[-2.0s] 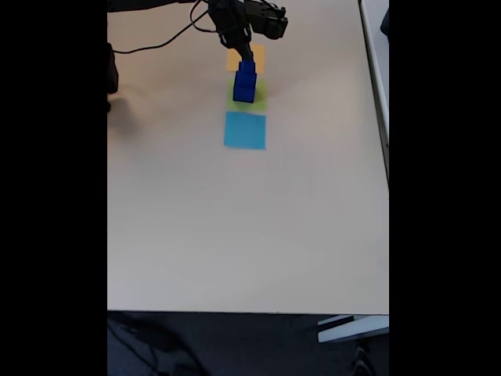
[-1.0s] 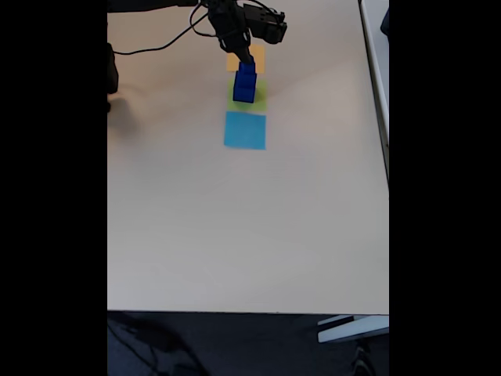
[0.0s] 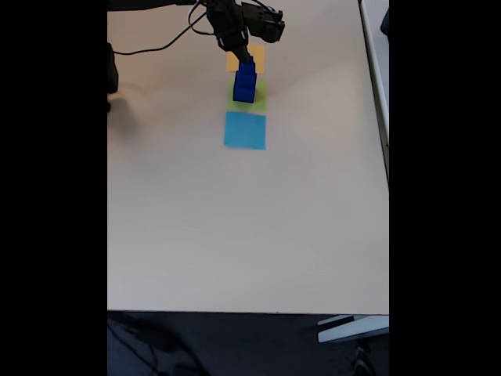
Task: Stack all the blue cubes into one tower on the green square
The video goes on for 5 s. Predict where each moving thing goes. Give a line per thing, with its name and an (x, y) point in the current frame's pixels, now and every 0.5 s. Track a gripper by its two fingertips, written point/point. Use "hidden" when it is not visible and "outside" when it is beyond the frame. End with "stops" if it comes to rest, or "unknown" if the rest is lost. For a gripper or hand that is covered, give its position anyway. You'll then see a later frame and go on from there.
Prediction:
gripper: (248, 59)/(248, 63) (248, 58)/(249, 66) (252, 39)/(254, 48) (209, 8)/(209, 8) (184, 38)/(184, 38) (185, 68)/(185, 68) (181, 91)/(181, 91) (179, 89)/(180, 89) (180, 85)/(180, 85) stops

